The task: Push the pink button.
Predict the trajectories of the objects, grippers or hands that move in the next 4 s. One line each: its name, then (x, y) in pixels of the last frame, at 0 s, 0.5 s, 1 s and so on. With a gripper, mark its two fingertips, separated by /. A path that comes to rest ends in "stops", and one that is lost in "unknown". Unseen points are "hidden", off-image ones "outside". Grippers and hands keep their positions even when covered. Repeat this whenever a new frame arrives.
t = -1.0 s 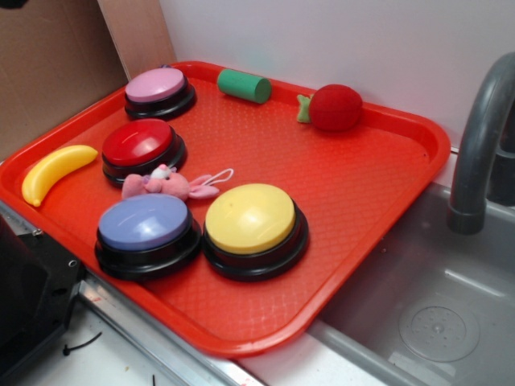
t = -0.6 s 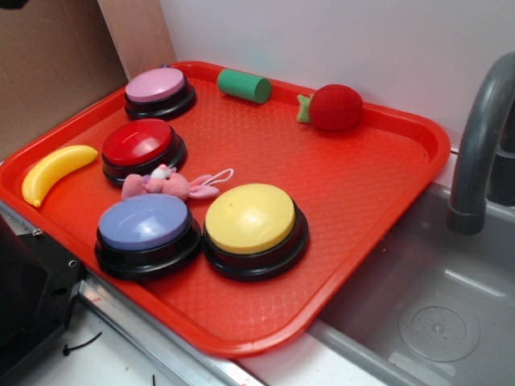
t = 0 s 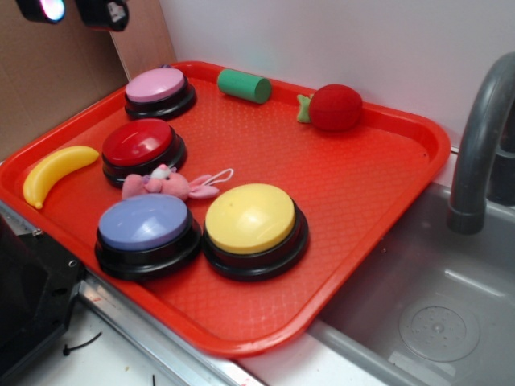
robot's right gripper: (65, 47)/(116, 53) (116, 72)/(163, 78) (128, 84)/(173, 91) (131, 93)/(174, 98) (130, 97)/(173, 103) (113, 78)/(159, 82) (103, 55)/(148, 60) (101, 35)/(149, 42) (82, 21)/(133, 30)

